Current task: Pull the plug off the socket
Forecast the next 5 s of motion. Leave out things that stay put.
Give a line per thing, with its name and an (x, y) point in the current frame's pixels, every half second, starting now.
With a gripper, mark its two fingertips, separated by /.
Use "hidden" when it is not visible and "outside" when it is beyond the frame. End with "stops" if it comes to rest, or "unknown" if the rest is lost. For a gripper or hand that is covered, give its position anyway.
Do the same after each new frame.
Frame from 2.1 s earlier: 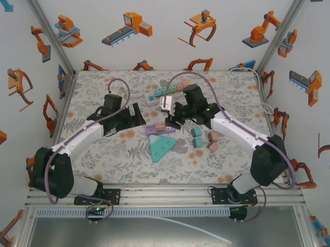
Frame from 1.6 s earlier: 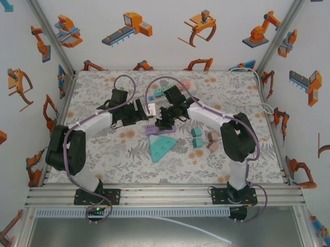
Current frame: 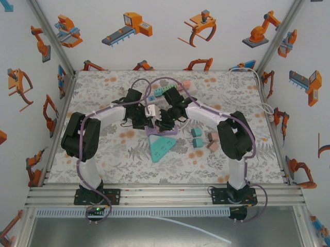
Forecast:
dusty pink plug: (161, 127) (161, 127) (162, 127) (162, 128) (162, 128) (160, 126) (165, 123) (186, 132) (201, 148) (199, 154) (200, 154)
robot's left gripper: (145, 122)/(152, 120) (144, 121)/(152, 120) (145, 122)/(153, 121) (145, 121)/(153, 121) (145, 122)/(153, 121) (146, 123)/(153, 122) (145, 122)/(153, 121) (140, 120)/(150, 119) (148, 123)/(158, 126) (153, 125)/(163, 131) (152, 124)/(163, 131)
robot's right gripper: (154, 128)/(154, 123) (154, 128)/(154, 123) (155, 127)/(155, 122) (154, 127)/(154, 118) (155, 130)/(155, 125) (153, 125)/(153, 120) (155, 120)/(157, 115) (187, 119)/(191, 118) (204, 141)/(208, 143) (200, 144)/(203, 147) (202, 144)/(208, 148)

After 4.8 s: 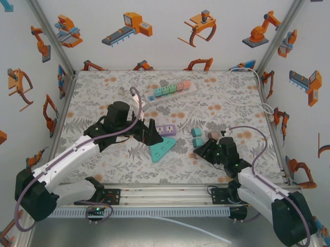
white power strip: (171, 94) (171, 94) (171, 94) (171, 94) (171, 94) (165, 107) (159, 118) stops
salmon pink plug: (186, 84) (186, 84) (186, 84) (186, 84) (186, 84) (181, 101) (176, 113) stops
dusty pink plug: (179, 86) (179, 86) (179, 86) (179, 86) (179, 86) (174, 102) (168, 114) stops
green plug: (172, 89) (172, 89) (172, 89) (172, 89) (172, 89) (166, 103) (160, 114) stops
robot's left gripper: (152, 124)/(163, 131) (150, 123)/(162, 129) (130, 99)/(143, 96) (136, 94)/(144, 89) (142, 94)/(146, 90) (135, 104)/(140, 100) (128, 111)/(135, 107) (123, 107)/(132, 102) (126, 105)/(137, 103) (120, 109)/(130, 107) (125, 117)/(134, 114)
robot's right gripper: (200, 144)/(205, 148) (206, 141)/(214, 145) (201, 87)/(210, 89) (198, 74)/(203, 76) (196, 78)/(199, 80) (192, 95)/(195, 97) (186, 105)/(191, 108) (184, 91)/(191, 89) (175, 109)/(177, 99) (172, 113)/(172, 107) (171, 113)/(171, 108)

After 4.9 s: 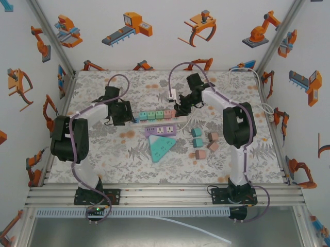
salmon pink plug: (176, 113) (175, 113) (175, 112) (175, 111) (175, 108) (190, 116) (205, 124) (212, 129) (213, 130) stops
robot's left gripper: (124, 117)/(133, 114) (126, 117)/(134, 114) (126, 116)/(134, 114) (127, 116)/(135, 114) (125, 116)/(133, 115) (127, 107)/(137, 107) (149, 124)/(157, 133) (147, 124)/(157, 133) (144, 122)/(155, 130) (140, 120)/(153, 127) (118, 116)/(134, 117)
robot's right gripper: (171, 113)/(171, 108) (170, 112)/(170, 107) (169, 109)/(170, 105) (170, 110)/(170, 106) (170, 106)/(171, 101) (202, 93)/(206, 93) (221, 118)/(223, 122) (216, 120)/(218, 123) (217, 122)/(221, 126) (221, 119)/(227, 124) (199, 103)/(207, 101)

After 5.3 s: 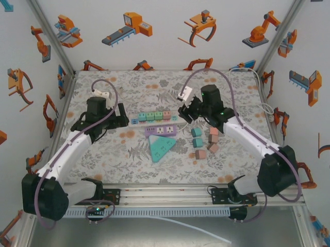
dusty pink plug: (167, 115) (167, 115) (167, 115) (167, 115) (167, 115) (167, 115) (167, 114) (168, 113) (179, 117) (201, 132) (213, 147)
robot's left gripper: (110, 114)/(126, 112) (114, 112)/(127, 109) (122, 114)/(130, 112) (127, 115)/(134, 113) (127, 116)/(134, 113) (127, 115)/(134, 114) (127, 115)/(134, 114) (126, 115)/(134, 114) (122, 109)/(132, 108) (141, 118)/(148, 122) (155, 138)/(159, 157)
robot's right gripper: (176, 109)/(182, 100) (163, 111)/(164, 100) (161, 116)/(161, 108) (160, 114)/(161, 109) (160, 114)/(160, 109) (160, 114)/(160, 109) (160, 114)/(160, 109) (159, 110)/(160, 106) (170, 103)/(174, 100) (210, 118)/(215, 120) (221, 140)/(224, 144)

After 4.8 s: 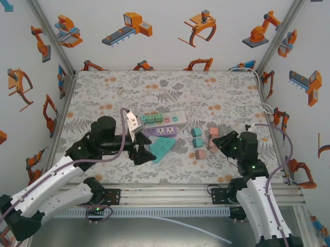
dusty pink plug: (213, 145) (213, 152) (214, 156) stops
robot's left gripper: (153, 137)/(157, 149) (157, 139)/(161, 158) (157, 138)/(162, 156) (157, 136)/(162, 155) (154, 132)/(162, 150) (140, 119)/(154, 134) (118, 114)/(134, 115) (112, 116)/(126, 112) (115, 115)/(126, 111) (124, 117)/(131, 114) (127, 119)/(134, 117)
robot's right gripper: (221, 134)/(224, 137) (222, 146)/(225, 150) (221, 146)/(224, 150) (220, 146)/(225, 152) (224, 144)/(230, 150) (216, 117)/(224, 118) (176, 103)/(182, 96) (154, 114)/(156, 102) (153, 119)/(153, 109) (153, 120)/(153, 113) (152, 119)/(152, 114)

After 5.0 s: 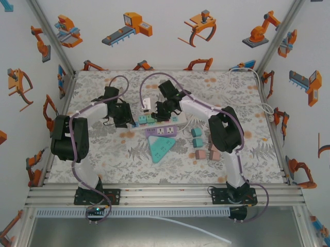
green plug: (159, 117) (158, 117) (158, 116) (160, 110) (168, 104) (189, 110) (196, 118) (195, 123) stops
robot's left gripper: (127, 119)/(134, 117) (128, 119)/(135, 117) (128, 118)/(135, 117) (124, 118)/(132, 117) (129, 109)/(137, 108) (140, 114)/(150, 119) (142, 114)/(151, 122) (142, 114)/(151, 122) (141, 114)/(151, 122) (138, 112)/(150, 121) (127, 110)/(141, 113)
robot's right gripper: (152, 119)/(152, 114) (152, 118)/(152, 113) (152, 117)/(152, 112) (152, 111)/(152, 105) (165, 95)/(168, 92) (195, 99)/(199, 100) (195, 111)/(199, 113) (194, 113)/(198, 115) (193, 113)/(199, 116) (195, 111)/(204, 113) (174, 99)/(183, 92)

